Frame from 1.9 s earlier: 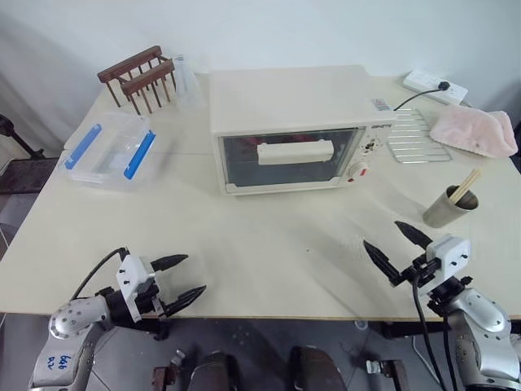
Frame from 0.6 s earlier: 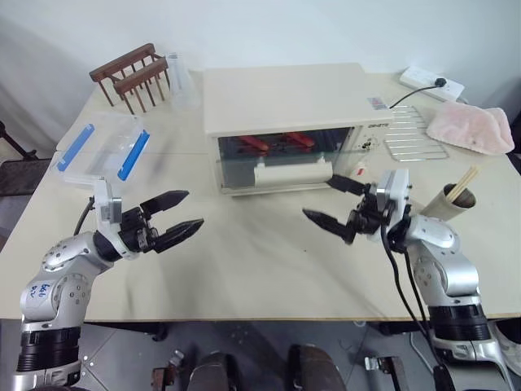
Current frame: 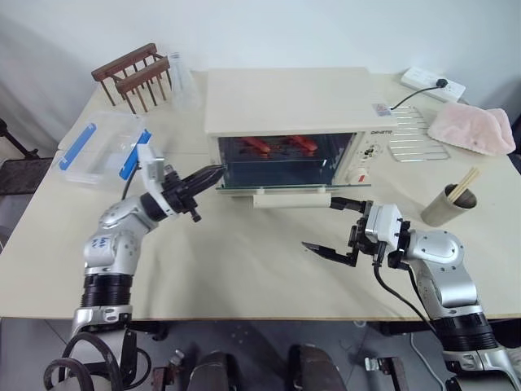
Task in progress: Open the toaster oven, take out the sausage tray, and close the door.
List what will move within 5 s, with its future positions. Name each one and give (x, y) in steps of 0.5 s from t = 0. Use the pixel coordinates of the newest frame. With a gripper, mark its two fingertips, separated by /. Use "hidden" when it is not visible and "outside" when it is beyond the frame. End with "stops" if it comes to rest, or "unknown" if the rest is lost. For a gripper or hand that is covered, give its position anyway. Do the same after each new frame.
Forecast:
glass toaster oven door with white handle: (289, 191) (295, 212) (289, 223) (285, 223) (282, 222) (280, 223) (278, 223) (283, 222) (287, 222) stops
metal baking tray: (279, 143) (287, 143) (282, 143) (276, 143) (273, 141) (269, 146) (267, 153) (277, 176) (288, 199) (283, 199) (278, 203)
red sausage: (255, 143) (265, 143) (258, 143) (252, 143) (249, 141) (246, 146) (244, 154) (252, 177) (260, 200) (253, 201) (248, 206)
red sausage: (301, 142) (310, 142) (304, 142) (298, 141) (294, 138) (293, 143) (293, 149) (305, 165) (317, 182) (311, 178) (305, 182)
red sausage: hidden hidden hidden hidden hidden hidden (249, 138) (255, 158) (261, 178) (252, 176) (247, 180)
left gripper: (225, 166)/(225, 169) (243, 200)/(244, 203) (247, 222)/(247, 226) (204, 213)/(219, 235) (196, 213)/(216, 239) (206, 202)/(224, 229) (214, 192)/(230, 219) (209, 196)/(221, 214) (204, 200)/(212, 209) (226, 211)/(230, 214) (244, 211)/(245, 214)
right gripper: (323, 201)/(302, 243) (380, 246)/(361, 280) (362, 168)/(332, 206) (306, 144)/(282, 147) (282, 143)/(275, 145) (278, 154)/(274, 157) (274, 168)/(272, 171) (285, 191)/(284, 194) (296, 214)/(296, 218) (292, 214)/(291, 217) (287, 217)/(287, 220)

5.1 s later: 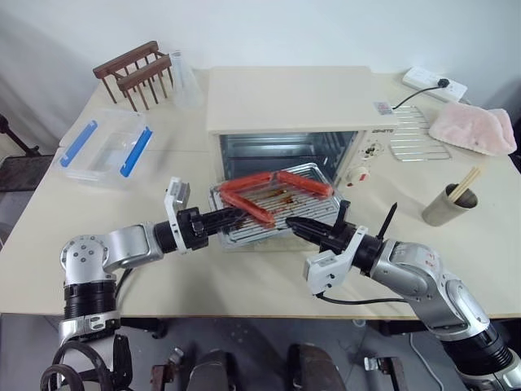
glass toaster oven door with white handle: (288, 222) (287, 222) (286, 222) (286, 220) (286, 218) (287, 217) (288, 163) (291, 164) (300, 165) (303, 166) (307, 167)
metal baking tray: (277, 204) (270, 207) (262, 210) (215, 219) (170, 223) (126, 228) (142, 232) (186, 247) (282, 243) (293, 248) (303, 254)
red sausage: (247, 207) (243, 211) (235, 216) (190, 228) (151, 239) (111, 249) (124, 251) (160, 257) (249, 242) (264, 244) (278, 246)
red sausage: (304, 183) (294, 194) (282, 208) (232, 212) (186, 214) (141, 215) (158, 220) (202, 240) (288, 248) (309, 248) (330, 248)
red sausage: (246, 182) (240, 192) (234, 203) (187, 218) (143, 231) (99, 244) (114, 244) (155, 246) (249, 230) (264, 233) (279, 236)
left gripper: (247, 210)/(247, 213) (239, 217)/(241, 220) (230, 222)/(231, 226) (190, 235)/(191, 239) (153, 245)/(156, 248) (116, 255)/(121, 257) (129, 258)/(133, 261) (161, 264)/(164, 268) (245, 247)/(245, 251) (258, 248)/(258, 252) (272, 249)/(272, 253)
right gripper: (287, 218)/(286, 222) (298, 212)/(293, 232) (312, 204)/(301, 244) (332, 208)/(322, 238) (339, 217)/(333, 234) (345, 226)/(344, 229) (366, 165)/(363, 169) (375, 221)/(364, 252) (403, 253)/(385, 296) (408, 257)/(388, 300) (413, 261)/(391, 304)

